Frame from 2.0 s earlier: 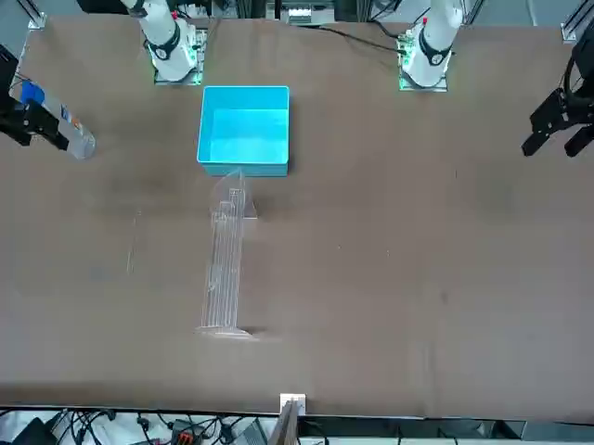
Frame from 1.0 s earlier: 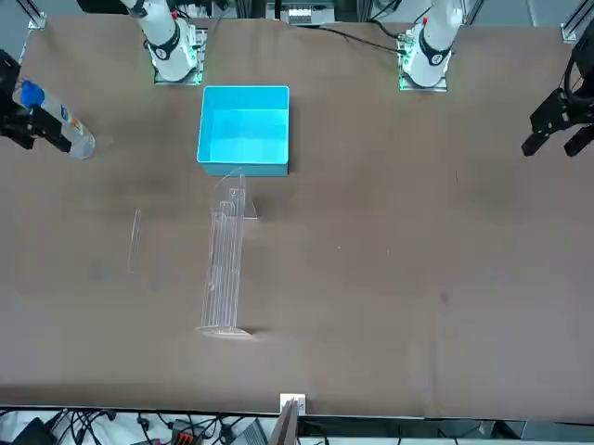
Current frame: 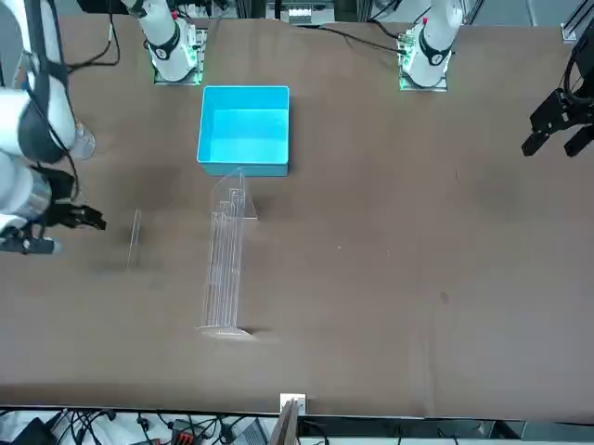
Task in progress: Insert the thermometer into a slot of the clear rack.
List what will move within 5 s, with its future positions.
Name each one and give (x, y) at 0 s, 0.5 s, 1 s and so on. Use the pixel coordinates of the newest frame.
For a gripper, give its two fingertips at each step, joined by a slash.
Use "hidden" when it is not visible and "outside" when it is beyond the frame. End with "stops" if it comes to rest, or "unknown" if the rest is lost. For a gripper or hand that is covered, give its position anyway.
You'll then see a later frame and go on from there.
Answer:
left black gripper: (105, 226)/(75, 225) (119, 234)/(95, 232) (134, 242)/(114, 239) (140, 248)/(124, 245) (142, 249)/(126, 246) (140, 248)/(125, 246) (141, 248)/(126, 246) (144, 249)/(129, 247) (144, 250)/(131, 248) stops

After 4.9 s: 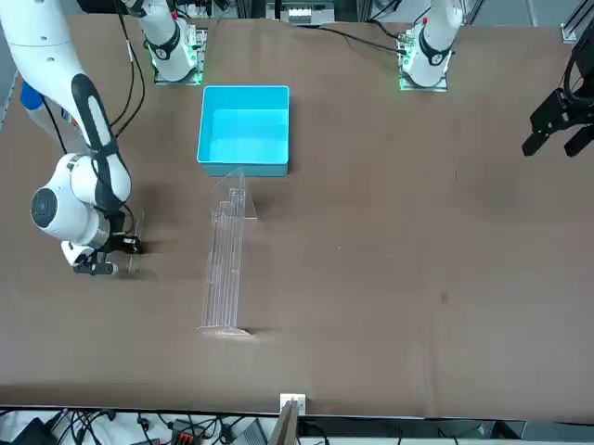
thin clear glass thermometer: (136, 241) (135, 243) (132, 246) (154, 253) (180, 259) (194, 265) (203, 267) (210, 267) stops
left black gripper: (140, 250)/(134, 249) (139, 253)/(132, 252) (137, 256)/(128, 256) (159, 263)/(149, 262) (184, 271)/(175, 268) (197, 277)/(188, 274) (205, 280)/(197, 277) (213, 279)/(205, 276) (217, 277)/(210, 274) stops

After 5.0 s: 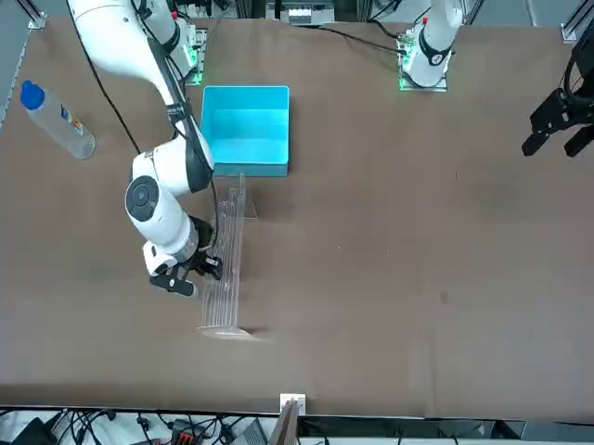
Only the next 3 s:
left black gripper: (220, 277)/(211, 273) (220, 279)/(208, 273) (209, 276)/(192, 269) (162, 257)/(136, 255) (113, 238)/(80, 240) (82, 210)/(45, 211) (62, 181)/(22, 182)

